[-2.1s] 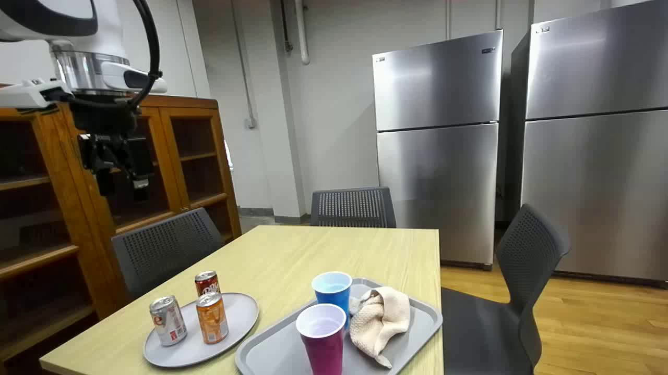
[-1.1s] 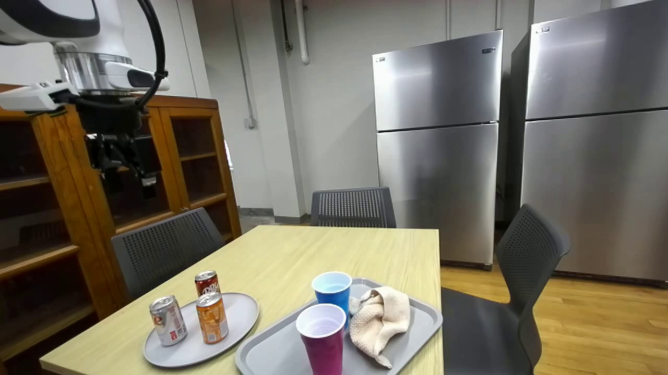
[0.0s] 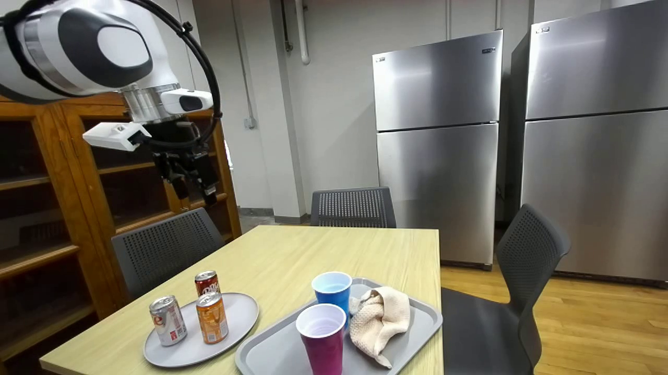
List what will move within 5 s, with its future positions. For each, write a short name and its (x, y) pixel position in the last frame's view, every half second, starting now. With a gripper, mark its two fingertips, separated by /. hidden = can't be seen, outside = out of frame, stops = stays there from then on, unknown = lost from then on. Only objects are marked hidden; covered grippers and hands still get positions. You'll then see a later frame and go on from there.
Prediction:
gripper: (214, 203)/(186, 198) (230, 208)/(201, 205) (253, 214)/(222, 210) (277, 222)/(246, 218) (296, 234)/(266, 230) (315, 250)/(286, 246) (326, 266)/(297, 262) (328, 281)/(300, 276) (330, 288)/(303, 283) (327, 290)/(314, 287) (327, 288)/(326, 287)

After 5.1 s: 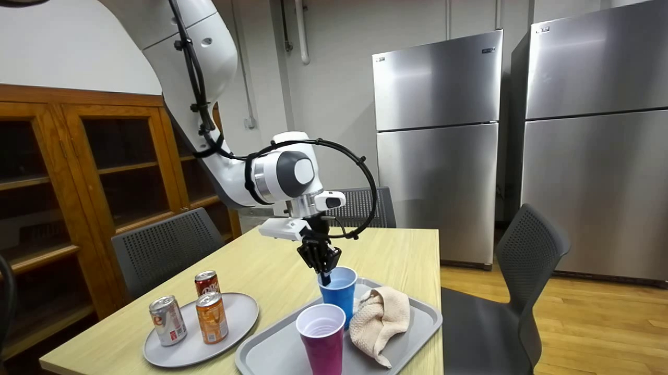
blue plastic cup: (338, 296) (329, 267) (309, 255) (289, 246) (284, 258) (280, 270) stops
gripper: (327, 284)/(326, 284) (320, 257)/(319, 257) (297, 240)/(296, 240) (280, 237)/(279, 237) (274, 251)/(273, 251) (271, 261)/(270, 260) (276, 260)/(266, 260) (282, 237)/(259, 238) (290, 223)/(266, 222) (294, 225)/(268, 223) (296, 240)/(269, 237)

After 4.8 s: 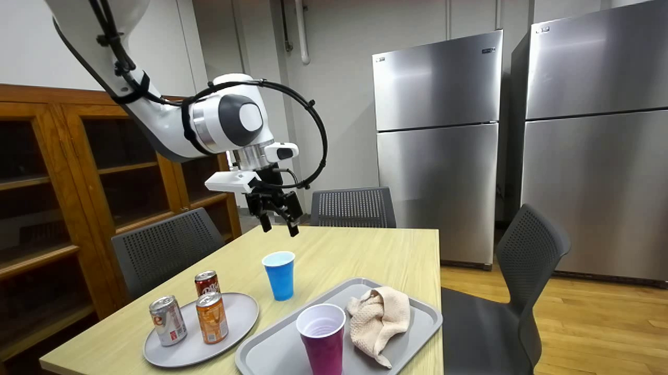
magenta plastic cup: (323, 343) (323, 343) (323, 343) (323, 343) (323, 343) (323, 343) (324, 343) (324, 343) (323, 333) (321, 310) (319, 286)
gripper: (295, 234)/(269, 231) (296, 254)/(269, 248) (300, 285)/(273, 275) (306, 311)/(283, 297) (312, 333)/(294, 316) (324, 329)/(307, 313) (328, 325)/(311, 311) (330, 324)/(317, 315) (326, 323)/(324, 321) (323, 306)/(322, 305) (312, 273)/(311, 272)

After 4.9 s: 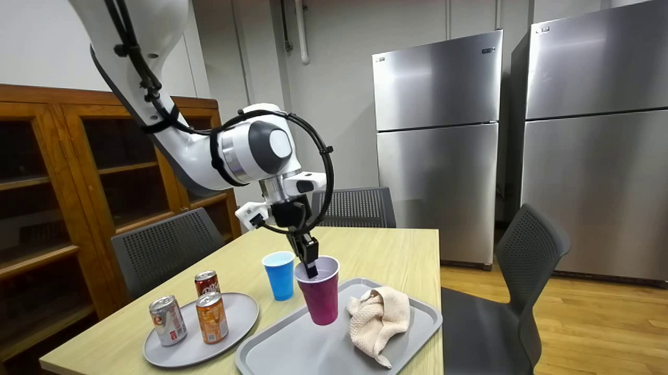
magenta plastic cup: (319, 290) (315, 263) (312, 250) (312, 252) (314, 258) (316, 264) stops
gripper: (314, 276)/(313, 276) (309, 250)/(308, 249) (307, 241)/(306, 240) (306, 243)/(305, 243) (310, 248)/(309, 248) (312, 254)/(311, 254) (315, 256)/(309, 254) (317, 248)/(304, 242) (316, 231)/(300, 225) (317, 224)/(300, 220) (332, 235)/(314, 230)

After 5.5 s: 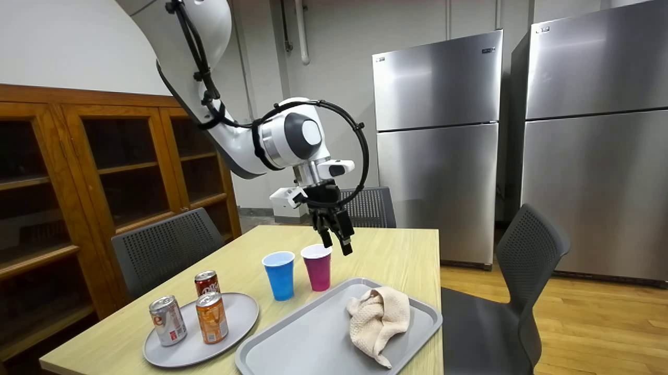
beige cloth: (378, 323) (378, 323) (378, 323) (378, 323) (378, 323) (378, 323) (378, 323) (378, 324) (379, 324) (380, 320) (377, 306)
gripper: (349, 253)/(329, 247) (360, 269)/(339, 261) (360, 270)/(340, 263) (358, 276)/(341, 265) (370, 285)/(354, 273) (378, 297)/(362, 285) (386, 305)/(371, 293) (388, 313)/(374, 301) (385, 313)/(380, 308) (383, 306)/(382, 305) (383, 285)/(382, 284)

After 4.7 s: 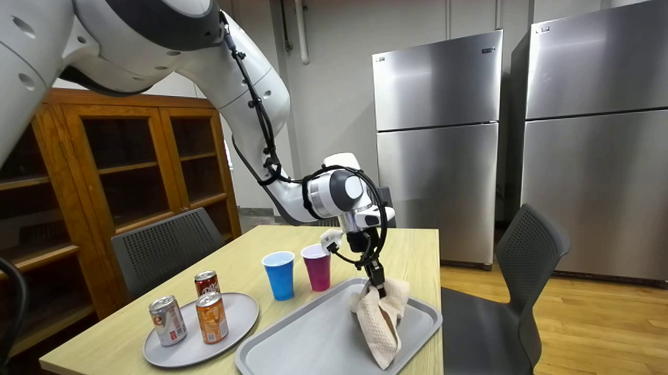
beige cloth: (380, 319) (376, 296) (377, 272) (378, 257) (381, 252) (383, 249) (385, 252) (387, 262) (388, 268) stops
gripper: (383, 297)/(381, 296) (383, 275)/(382, 274) (382, 252)/(381, 251) (383, 238)/(382, 236) (385, 234)/(384, 233) (389, 234)/(388, 233) (390, 233)/(389, 232) (391, 244)/(389, 242) (392, 238)/(386, 229) (389, 226)/(381, 216) (380, 215)/(368, 207)

